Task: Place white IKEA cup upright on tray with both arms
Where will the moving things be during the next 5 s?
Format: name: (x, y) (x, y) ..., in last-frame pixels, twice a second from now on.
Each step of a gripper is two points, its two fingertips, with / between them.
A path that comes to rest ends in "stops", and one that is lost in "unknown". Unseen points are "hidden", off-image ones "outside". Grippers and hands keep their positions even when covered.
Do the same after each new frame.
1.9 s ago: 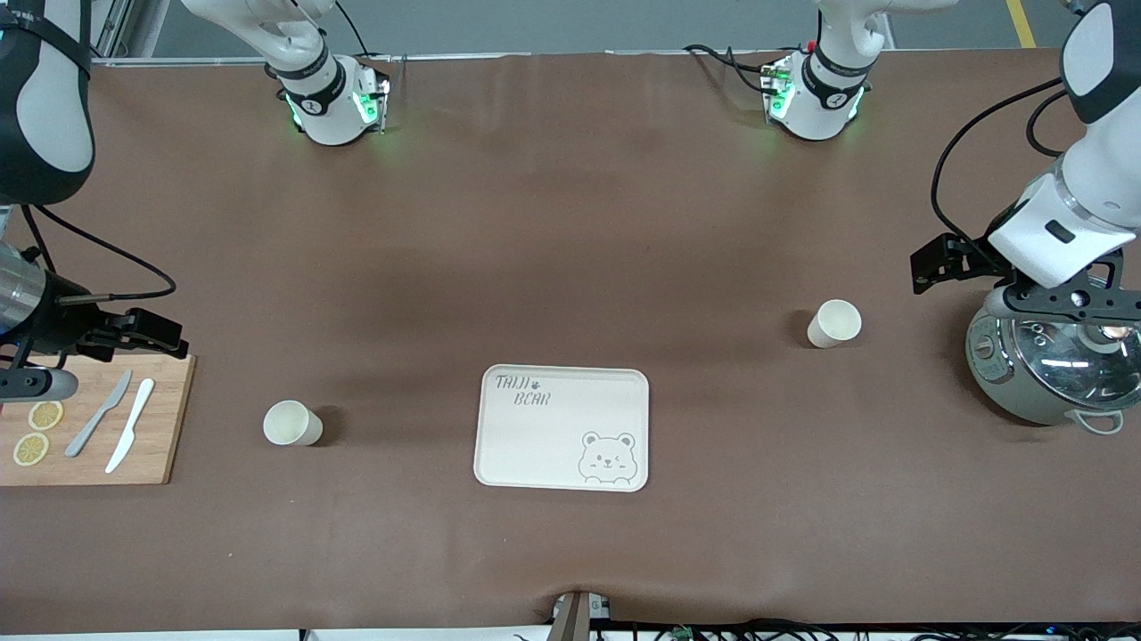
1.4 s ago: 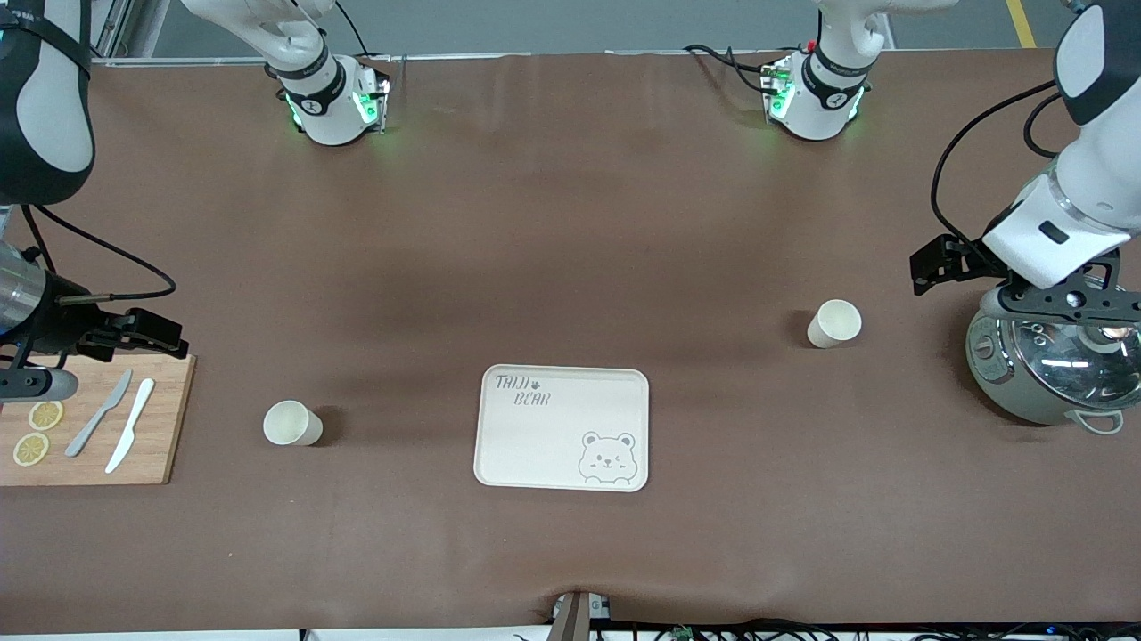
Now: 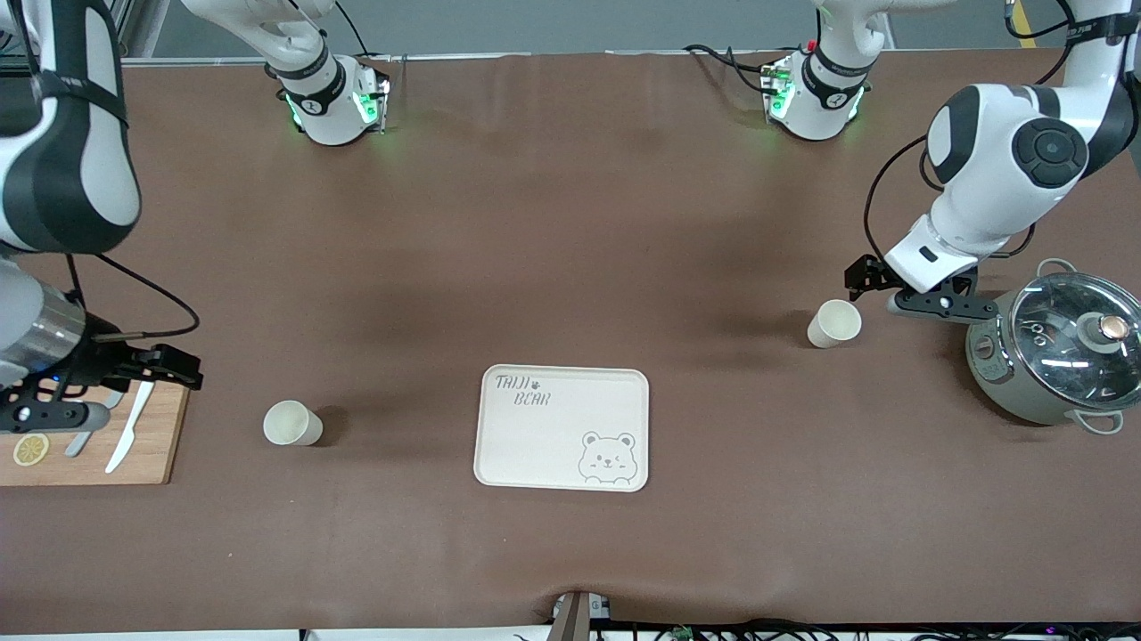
white cup: (833, 324) (833, 324) (833, 324) (833, 324) (833, 324) (836, 328) (801, 341) (738, 354) (670, 361) (624, 375) (606, 399)
robot's left gripper: (853, 297)/(910, 304) (843, 303)/(895, 311) (841, 321)/(891, 330) (836, 328)/(885, 336) (841, 330)/(879, 337) (855, 336)/(858, 336) (844, 350)/(846, 350) (755, 358)/(758, 358) (673, 364)/(676, 364) (643, 380)/(646, 380) (625, 403)/(627, 403)
robot's right gripper: (132, 386)/(198, 383) (158, 399)/(219, 394) (183, 410)/(240, 402) (205, 423)/(258, 415) (212, 428)/(264, 419) (221, 433)/(273, 424) (227, 435)/(278, 425) (236, 436)/(285, 425) (245, 434)/(294, 423) (245, 435)/(294, 424) (256, 435)/(293, 426)

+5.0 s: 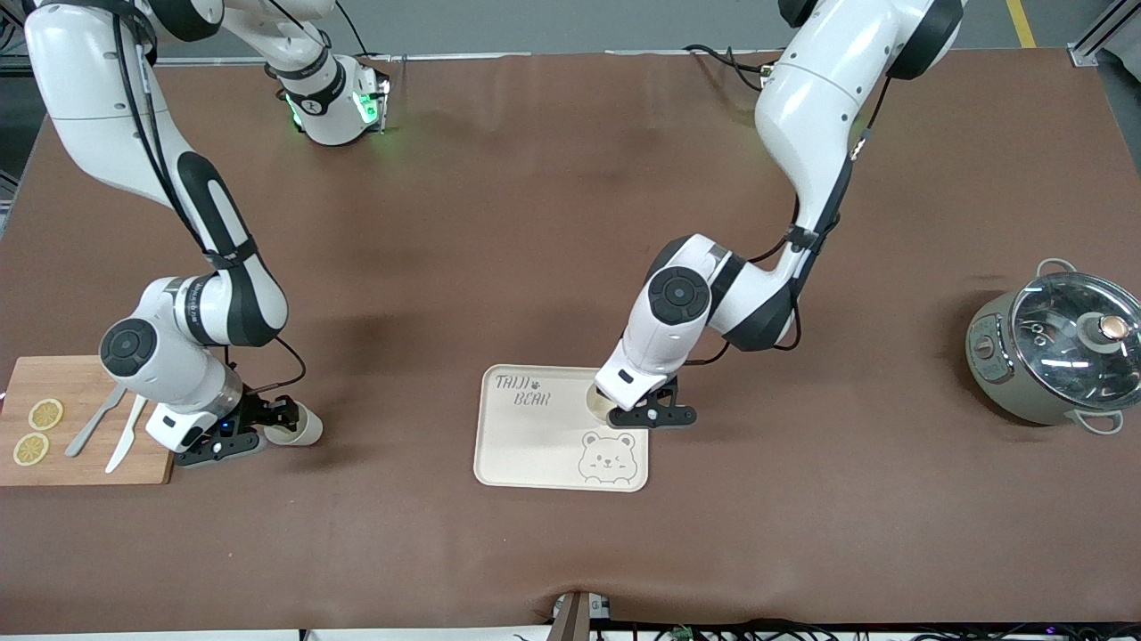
white cup: (292, 424) (292, 424) (292, 424) (292, 424) (294, 423) (298, 425) (327, 428) (384, 423) (439, 411) (481, 409) (505, 413)
robot's left gripper: (625, 403)/(627, 403) (614, 408)/(616, 408) (614, 408)/(617, 408) (604, 411)/(618, 411) (592, 412)/(640, 410) (677, 404)/(734, 403) (786, 420)/(846, 423) (807, 428)/(867, 432) (865, 395)/(930, 395) (868, 317)/(932, 317) (902, 275)/(970, 273)
robot's right gripper: (256, 435)/(293, 426) (266, 434)/(287, 429) (276, 433)/(280, 432) (277, 433)/(279, 432) (275, 433)/(277, 432) (280, 430)/(282, 430) (310, 427)/(312, 427) (364, 422)/(366, 422) (427, 405)/(429, 405) (472, 408)/(474, 408) (493, 412)/(495, 413)

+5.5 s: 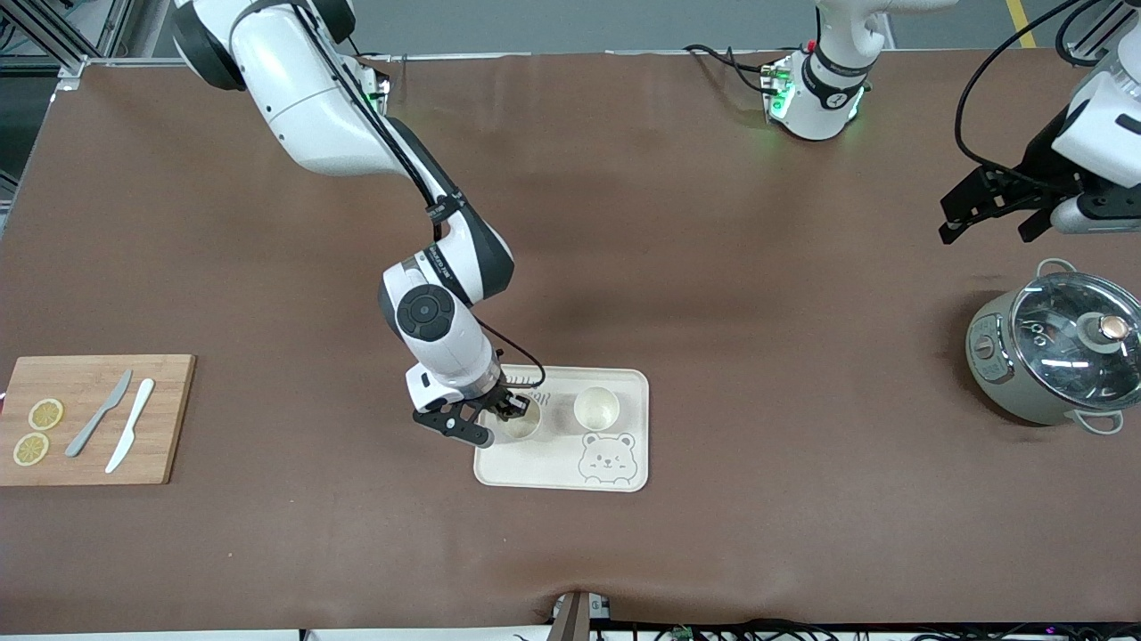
robot's left gripper: (944, 240)/(1017, 238) (964, 228)/(1039, 226) (969, 236)/(1046, 234) (966, 239)/(1043, 239) stops
robot's right gripper: (505, 414)/(506, 415) (508, 414)/(510, 415) (510, 416)/(512, 416) (510, 417)/(512, 417) (509, 417)/(512, 418) (495, 414)/(521, 422) (482, 411)/(527, 424) (483, 412)/(529, 425) (479, 410)/(526, 423) (458, 395)/(508, 411) (392, 371)/(448, 387)

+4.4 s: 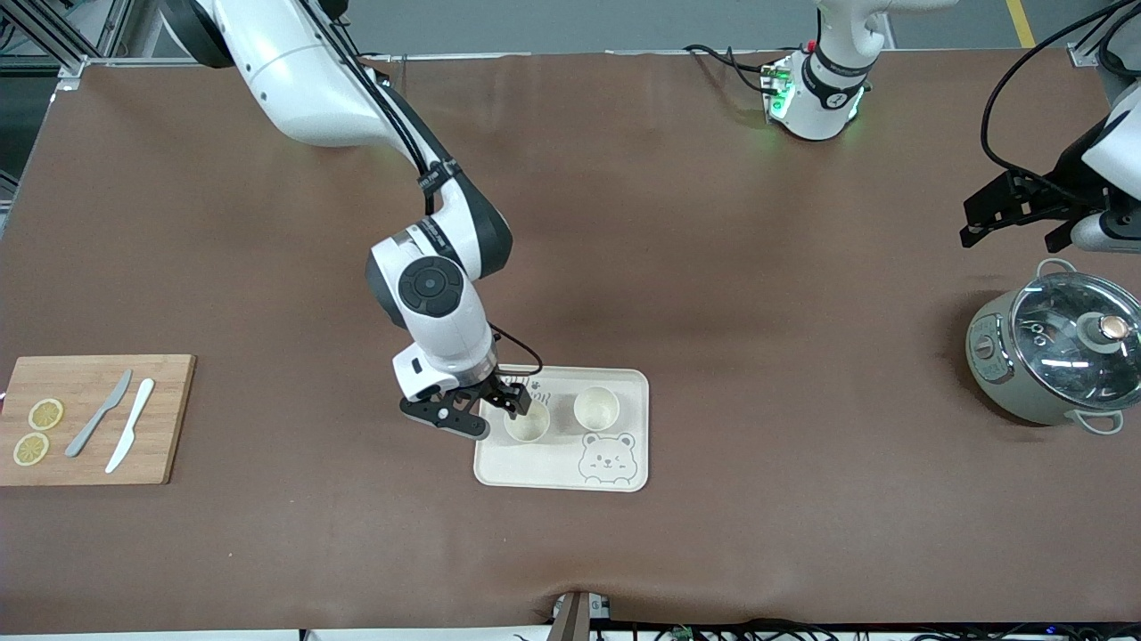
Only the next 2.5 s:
robot's right gripper: (464, 398)/(513, 413) (402, 374)/(458, 390) (291, 361)/(352, 373) (180, 360)/(243, 366) (130, 365)/(194, 367) (126, 365)/(191, 366)

